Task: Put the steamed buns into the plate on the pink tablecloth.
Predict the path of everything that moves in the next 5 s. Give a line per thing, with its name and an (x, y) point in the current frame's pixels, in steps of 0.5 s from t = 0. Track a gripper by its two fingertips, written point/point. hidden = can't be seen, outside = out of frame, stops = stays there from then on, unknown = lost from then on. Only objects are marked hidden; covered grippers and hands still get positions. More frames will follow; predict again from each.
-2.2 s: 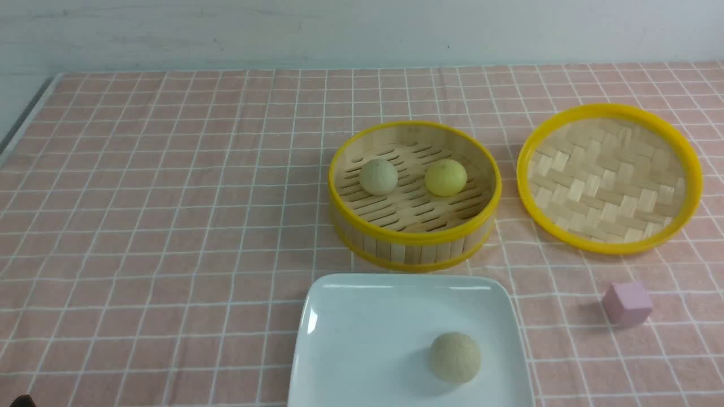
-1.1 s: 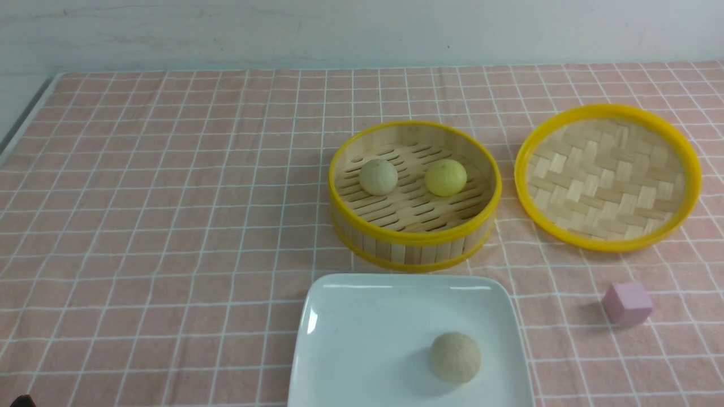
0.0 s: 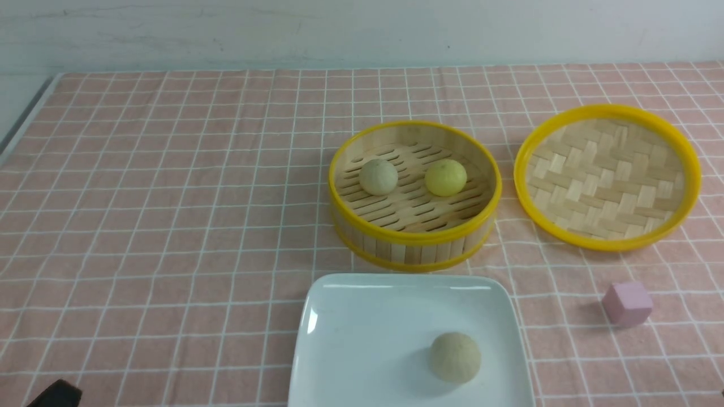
yellow steamed bun: (446, 177) (446, 177) (446, 177) (446, 177) (446, 177) (459, 180) (507, 213) (485, 314) stops
robot's left gripper: outside/(58, 394) (71, 381)/(66, 363) outside outside (146, 405)/(150, 403) (145, 402)/(151, 399) (141, 400)/(148, 396) (135, 392)/(144, 387) (133, 393)/(143, 388) (139, 362)/(139, 362) (304, 197)/(309, 195)
robot's right gripper: outside outside (683, 383)/(684, 383) (498, 279)/(501, 277) (435, 162)/(466, 151) (449, 169)/(451, 168) (496, 242)/(499, 241) (479, 307)/(484, 306) (463, 300)/(497, 290) (649, 189)/(677, 177) outside

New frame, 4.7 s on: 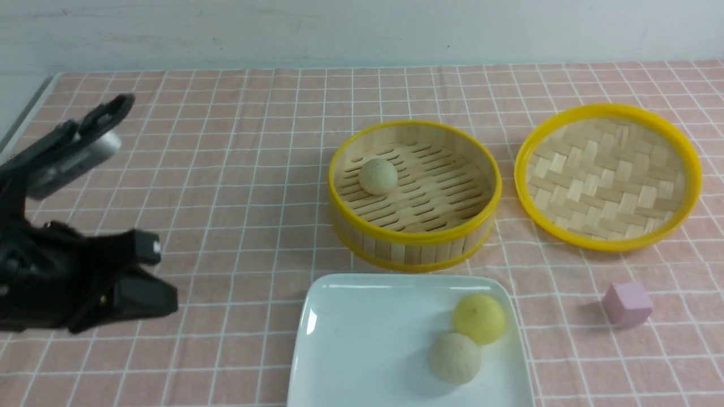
white steamed bun: (378, 176) (378, 176) (378, 176) (381, 159) (340, 237) (375, 336) (382, 357) stops
robot's left gripper: (162, 313)/(162, 313) (353, 164)/(373, 162) (382, 171)/(401, 170) (390, 166)/(391, 166) (332, 179)/(334, 179) (372, 317)/(386, 321) (365, 312)/(401, 321) (366, 313)/(400, 321) (382, 317)/(382, 317) (376, 287)/(376, 287) (253, 227)/(253, 227)

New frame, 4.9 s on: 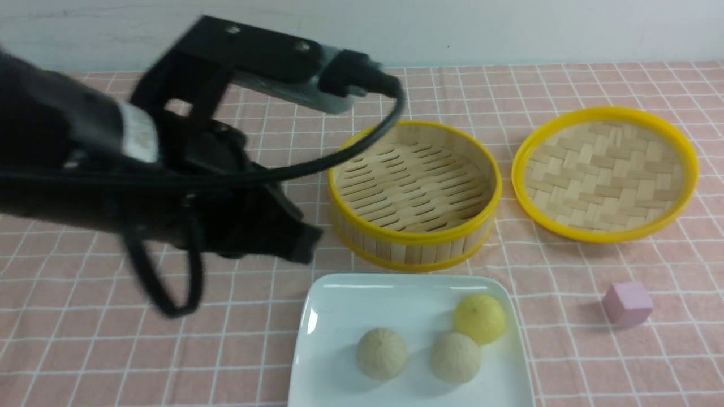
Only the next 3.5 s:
robot's left gripper: (293, 222)/(294, 222) (207, 270)/(207, 270) (221, 332)/(223, 333) (167, 322)/(170, 323) (35, 386)/(41, 385) outside stops

